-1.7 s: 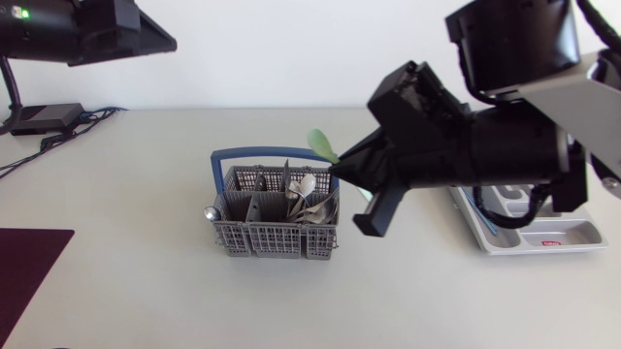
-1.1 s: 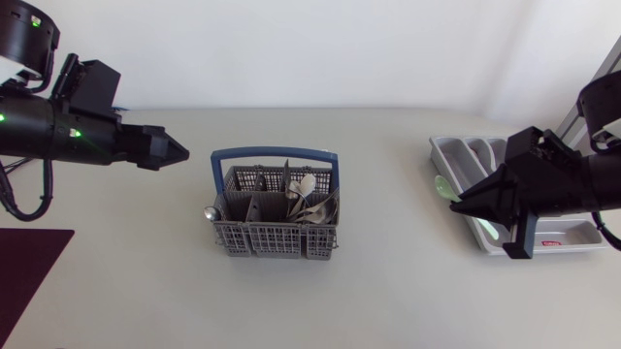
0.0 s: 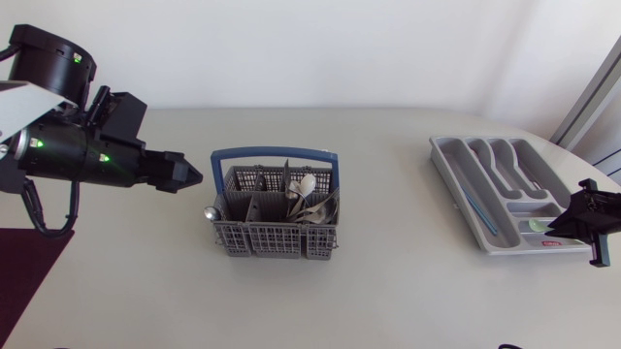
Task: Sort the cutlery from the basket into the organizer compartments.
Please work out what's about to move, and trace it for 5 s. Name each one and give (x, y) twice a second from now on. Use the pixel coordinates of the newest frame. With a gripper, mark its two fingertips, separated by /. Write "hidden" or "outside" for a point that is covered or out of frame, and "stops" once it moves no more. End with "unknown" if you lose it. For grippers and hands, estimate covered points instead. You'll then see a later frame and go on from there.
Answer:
green plastic spoon: (560, 228) (552, 236) stops
small metal spoon: (218, 225) (218, 225) (218, 225) (218, 225) (218, 225) (218, 225) (220, 219) (226, 187) (261, 179) (321, 194) (343, 201)
robot's left gripper: (181, 182)/(204, 187) (177, 192)/(201, 196) (183, 209)/(206, 214) (197, 227)/(214, 230) (207, 217)/(218, 219) (220, 220)/(223, 220) (230, 209)/(230, 209) (214, 164)/(214, 164) (250, 173)/(250, 173) (317, 196)/(317, 196) (332, 209)/(332, 209)
robot's right gripper: (544, 236)/(544, 234) (545, 244)/(544, 233) (539, 231)/(543, 195) (494, 233)/(500, 186) (481, 240)/(487, 191) (479, 246)/(485, 195) (477, 252)/(483, 200) (456, 240)/(463, 184) (391, 243)/(396, 179) (350, 247)/(353, 188) (342, 235)/(344, 198)

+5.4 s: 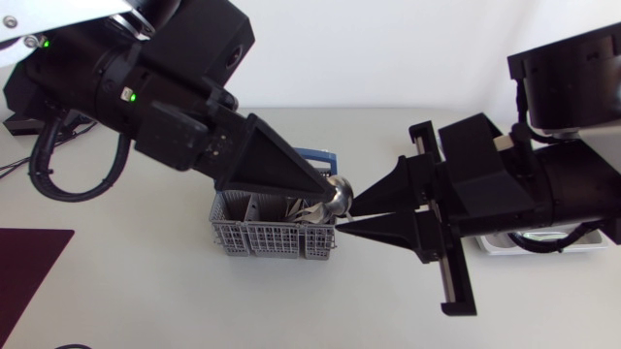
small metal spoon: (343, 203) (348, 201) (377, 196) (494, 187) (544, 212) (554, 217) (550, 228) (546, 239) hidden hidden hidden
robot's left gripper: (333, 210)/(333, 210) (318, 193)/(321, 197) (258, 124)/(282, 139) (264, 177)/(293, 213) (285, 196)/(313, 235) (285, 197)/(313, 234) (284, 197)/(313, 233) (282, 196)/(311, 231) (298, 210)/(326, 243) (304, 198)/(332, 226) (301, 194)/(317, 209)
robot's right gripper: (333, 231)/(333, 219) (331, 229)/(331, 228) (366, 203)/(366, 203) (487, 195)/(487, 195) (535, 216)/(535, 216) (549, 224)/(549, 224) (551, 238)/(555, 228) (558, 224)/(573, 200) (502, 211)/(520, 183) (489, 219)/(506, 190) (479, 226)/(496, 194)

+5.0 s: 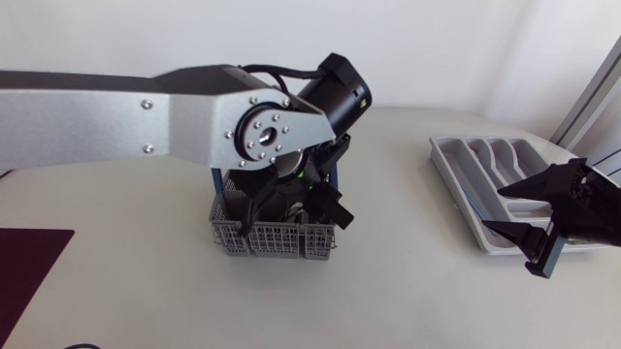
large metal spoon: hidden hidden (296, 188) (307, 155) (337, 167) (372, 190) (376, 196) (391, 187) (415, 176) (446, 167) (476, 159)
robot's left gripper: (300, 193)/(315, 206) (292, 189)/(293, 191) (295, 189)/(295, 189) (313, 149)/(313, 149) (345, 165)/(345, 165) (380, 190)/(380, 190) (382, 193)/(382, 193) (356, 154)/(372, 164) (272, 102)/(307, 117) (261, 162)/(291, 193) (258, 174)/(285, 207)
robot's right gripper: (479, 226)/(495, 194) (476, 232)/(492, 200) (469, 234)/(484, 201) (451, 214)/(465, 176) (410, 228)/(416, 183) (369, 235)/(372, 197) (363, 230)/(364, 218) (365, 222)/(365, 222) (445, 158)/(445, 158) (500, 132)/(500, 132) (496, 147)/(496, 147)

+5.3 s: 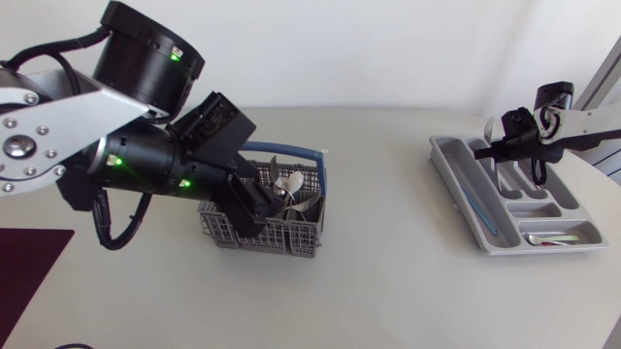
large metal spoon: (493, 155) (492, 166) stops
metal fork: (295, 213) (295, 213) (295, 213) (295, 213) hidden hidden hidden hidden hidden (267, 152) (278, 128)
robot's left gripper: (257, 182)/(283, 215) (254, 187)/(281, 221) (253, 191)/(279, 226) (278, 196)/(304, 235) (293, 196)/(320, 231) (294, 196)/(317, 223) (302, 195)/(316, 209) (308, 196)/(311, 199) (289, 181)/(289, 181) (264, 117)/(264, 117) (291, 117)/(291, 117)
robot's right gripper: (492, 158)/(492, 158) (483, 171)/(487, 170) (488, 148)/(509, 145) (473, 137)/(501, 130) (465, 142)/(495, 133) (447, 146)/(478, 134) (443, 143)/(474, 131) (445, 146)/(476, 134) (445, 147)/(476, 135) (424, 143)/(453, 128) (392, 152)/(414, 132)

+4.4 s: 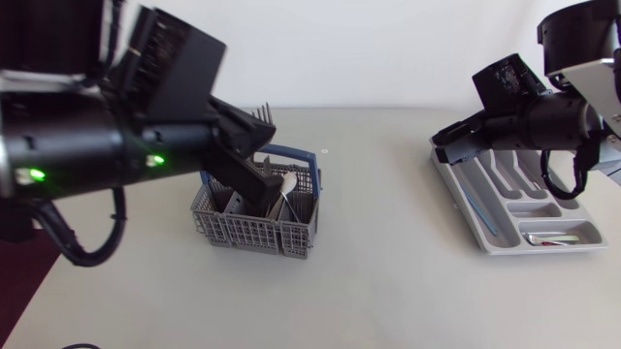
metal fork: (266, 159) (270, 126) (312, 137) (354, 148) (393, 145) (433, 139) (477, 137) (519, 141) (517, 153) (505, 167) (502, 171)
robot's left gripper: (274, 138)/(274, 138) (277, 109)/(277, 109) (333, 108)/(333, 108) (371, 118)/(371, 118) (372, 117)/(373, 117) (269, 1)/outside (253, 113)/(285, 130) (242, 167)/(270, 193) (246, 168)/(274, 196) (241, 179)/(269, 208) (239, 192)/(265, 223)
robot's right gripper: (430, 142)/(460, 128) (398, 149)/(422, 130) (363, 166)/(380, 139) (345, 171)/(355, 149) (346, 169)/(348, 166) (375, 177)/(375, 177) (485, 140)/(485, 140) (517, 142)/(517, 142) (518, 155)/(518, 155) (508, 167)/(512, 167) (507, 164)/(525, 162)

